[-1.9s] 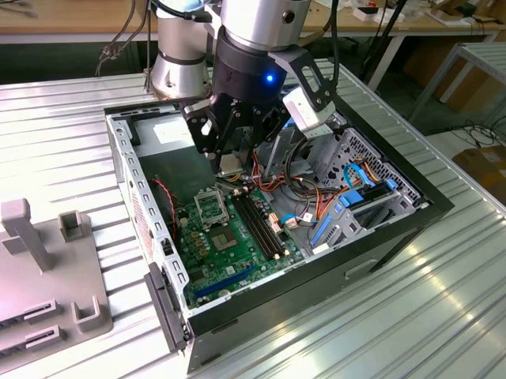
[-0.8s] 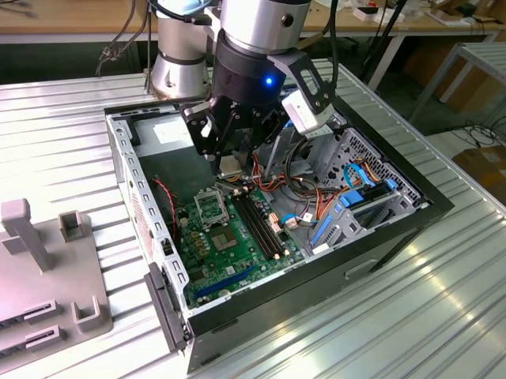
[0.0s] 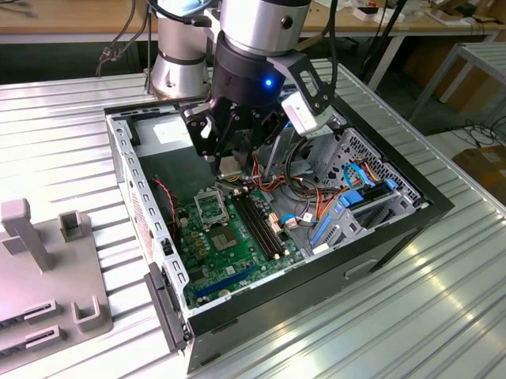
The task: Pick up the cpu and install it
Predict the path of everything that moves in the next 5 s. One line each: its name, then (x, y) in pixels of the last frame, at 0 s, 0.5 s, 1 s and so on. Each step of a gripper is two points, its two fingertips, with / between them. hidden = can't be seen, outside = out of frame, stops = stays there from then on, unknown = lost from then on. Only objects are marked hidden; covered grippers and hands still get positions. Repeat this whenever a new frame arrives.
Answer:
square silver CPU chip: (230, 167) (230, 168) (229, 170) (229, 171) (229, 171) (229, 172) (229, 173) (228, 174) stops
gripper: (240, 166)/(215, 171) (240, 168)/(215, 173) (239, 169)/(214, 174) (239, 170)/(214, 175) (239, 171)/(214, 176) (239, 172)/(214, 177) (239, 172)/(214, 177) (238, 173)/(214, 179) (238, 175)/(213, 180) stops

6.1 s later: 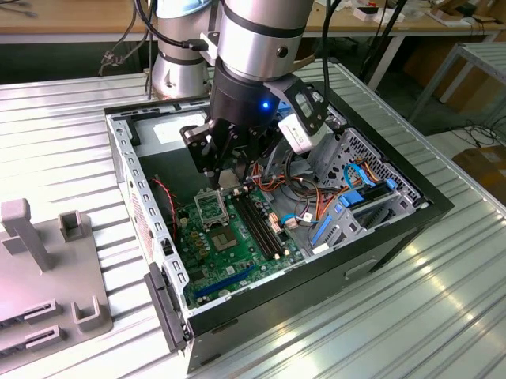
square silver CPU chip: (228, 179) (228, 179) (228, 180) (228, 184) (229, 189) (230, 192) (228, 197) (227, 202) (226, 206) stops
gripper: (238, 179)/(214, 185) (238, 179)/(214, 185) (238, 179)/(214, 185) (237, 184)/(214, 190) (239, 187)/(216, 194) (239, 191)/(216, 198) (238, 196)/(216, 203) (236, 201)/(215, 207) (235, 204)/(214, 211) (235, 204)/(214, 211) (235, 209)/(214, 216)

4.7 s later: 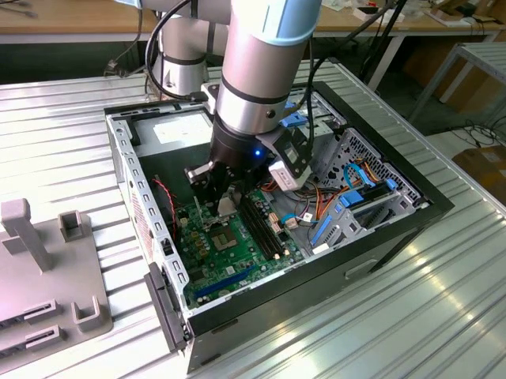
square silver CPU chip: (225, 207) (225, 211) (225, 214) (225, 215) (225, 216) (225, 216) (225, 216) (225, 218) (226, 221) (226, 224) (226, 227)
gripper: (235, 205)/(214, 212) (235, 211)/(213, 217) (234, 213)/(213, 219) (234, 214)/(213, 220) (234, 214)/(213, 220) (234, 215)/(213, 221) (234, 215)/(213, 221) (234, 215)/(213, 221) (234, 215)/(213, 221) (234, 219)/(213, 225) (235, 226)/(215, 232)

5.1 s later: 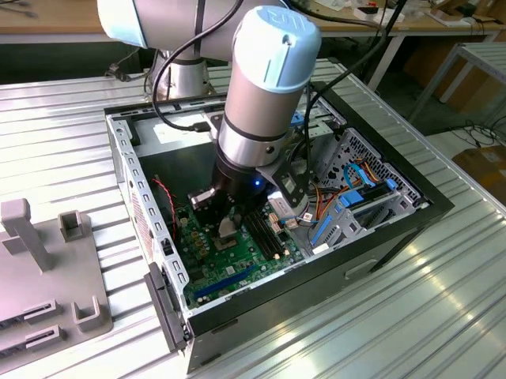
square silver CPU chip: (226, 227) (226, 229) (226, 231) (225, 233) (225, 235) stops

